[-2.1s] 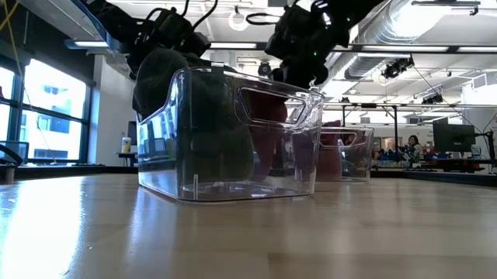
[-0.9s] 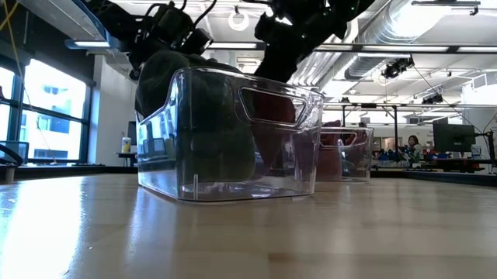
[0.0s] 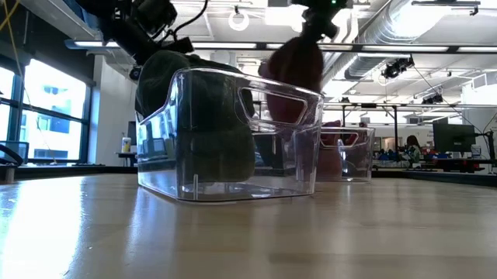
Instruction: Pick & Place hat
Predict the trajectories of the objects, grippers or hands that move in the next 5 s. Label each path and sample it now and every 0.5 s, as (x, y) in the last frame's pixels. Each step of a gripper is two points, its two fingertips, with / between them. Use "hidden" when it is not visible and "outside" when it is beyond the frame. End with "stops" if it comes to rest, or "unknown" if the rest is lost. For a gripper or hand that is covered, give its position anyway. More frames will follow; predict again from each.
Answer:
maroon baseball cap: (294, 91) (315, 128) (311, 131) (315, 135) (319, 139) (318, 142) (319, 142) (319, 146) stops
robot's left gripper: (194, 97)/(196, 100) (180, 111)/(182, 115) (180, 109)/(182, 113) (180, 109)/(182, 113) (181, 110)/(183, 113) (183, 108)/(185, 112) (183, 108)/(185, 111) (193, 104)/(194, 107) (183, 47)/(184, 49) (112, 99)/(111, 99) (155, 129)/(155, 129)
robot's right gripper: (293, 54)/(293, 53) (317, 101)/(316, 100) (307, 100)/(307, 99) (321, 115)/(321, 111) (314, 96)/(314, 98) (299, 114)/(299, 114) (316, 91)/(316, 91) (333, 119)/(333, 119) (313, 87)/(313, 87) (308, 105)/(308, 105) (349, 60)/(349, 60)

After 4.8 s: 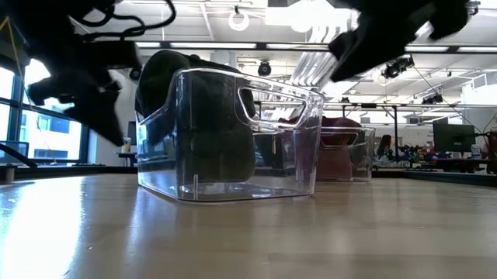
dark green baseball cap: (195, 116) (203, 119) (210, 122) (217, 124) stops
dark green baseball cap: hidden hidden hidden hidden hidden hidden hidden hidden hidden (447, 74) (403, 84)
clear plastic bin: (230, 135) (217, 136) (203, 137) (193, 138) stops
robot's left gripper: (123, 139)/(123, 139) (164, 127)/(164, 128) (136, 90)/(136, 90) (116, 53)/(116, 53) (108, 63)/(106, 62) (118, 35)/(117, 34) outside (226, 2)/(225, 2) (228, 3)/(227, 3) outside outside
robot's right gripper: (331, 83)/(331, 83) (357, 130)/(357, 130) (280, 109)/(280, 109) (413, 24)/(413, 24) outside outside outside outside outside (487, 55)/(486, 56) outside

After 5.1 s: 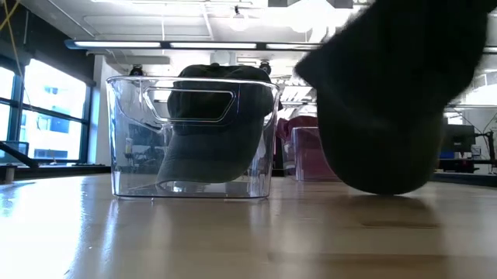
dark green baseball cap: (392, 87) (423, 177) (431, 173) (439, 169) (428, 175) (427, 175) (417, 146) (406, 113) stops
robot's left gripper: outside (368, 6)/(347, 20) (368, 17)/(353, 21) (361, 30)/(346, 37) (313, 14)/(274, 33) (427, 80)/(365, 159) (388, 171)/(378, 181) (367, 110)/(366, 110) (370, 93)/(370, 93) (370, 93)/(370, 93) (377, 89)/(376, 89)

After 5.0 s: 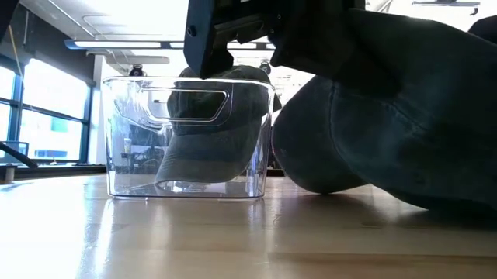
dark green baseball cap: (402, 113) (415, 102) (388, 50) (284, 58) (220, 79) (205, 103) (205, 113) (203, 122) (216, 115) (218, 121) (217, 124)
clear plastic bin: (189, 138) (182, 138) (182, 138) (182, 138) (184, 138) (184, 138) (184, 138) (184, 138) (210, 140) (205, 140) (195, 140)
robot's left gripper: (377, 89)/(376, 89) (326, 45)/(311, 57) outside outside/(87, 7) (95, 23)/(77, 35) (138, 33)/(136, 36) (153, 35)/(153, 35) (161, 67)/(161, 67) (157, 81)/(157, 81) (115, 103)/(115, 103) (112, 111)/(112, 111)
robot's right gripper: outside outside outside outside (227, 8)/(225, 8) (222, 42)/(219, 40) (221, 14)/(223, 16) (226, 83)/(226, 84) (230, 69)/(231, 70) (305, 110)/(305, 110) (275, 117)/(275, 117)

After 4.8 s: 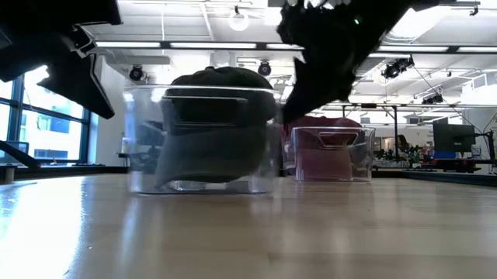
clear plastic bin: (202, 140) (184, 140) stops
robot's left gripper: (114, 110)/(114, 110) (113, 72)/(113, 72) (91, 21)/(91, 21) (94, 42)/(94, 42) (93, 25)/(93, 25) (89, 7)/(89, 7) (131, 63)/(131, 63) (141, 70)/(141, 69) (127, 85)/(127, 85) (115, 59)/(115, 59) (106, 53)/(106, 53)
robot's right gripper: (282, 125)/(282, 125) (306, 60)/(306, 60) outside (391, 22)/(391, 22) (393, 34)/(393, 34) (397, 27)/(397, 27) (399, 26)/(399, 26) (403, 31)/(402, 32) (403, 34)/(402, 34) stops

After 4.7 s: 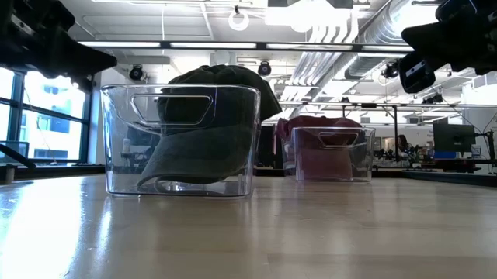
robot's left gripper: (116, 63)/(116, 63) (102, 50)/(102, 50) (116, 60)/(116, 60) (117, 60)/(117, 60) (119, 61)/(119, 61) (124, 67)/(124, 67) (123, 65)/(123, 65) (115, 63)/(115, 63) (119, 65)/(119, 65) stops
robot's right gripper: (402, 34)/(402, 34) (401, 36)/(401, 36) (403, 35)/(403, 36) (406, 43)/(406, 43) (405, 57)/(405, 57) (405, 57)/(404, 58) (405, 56)/(404, 57) (405, 56)/(404, 56) (405, 56)/(404, 56) (401, 59)/(400, 60) (400, 65)/(399, 66)

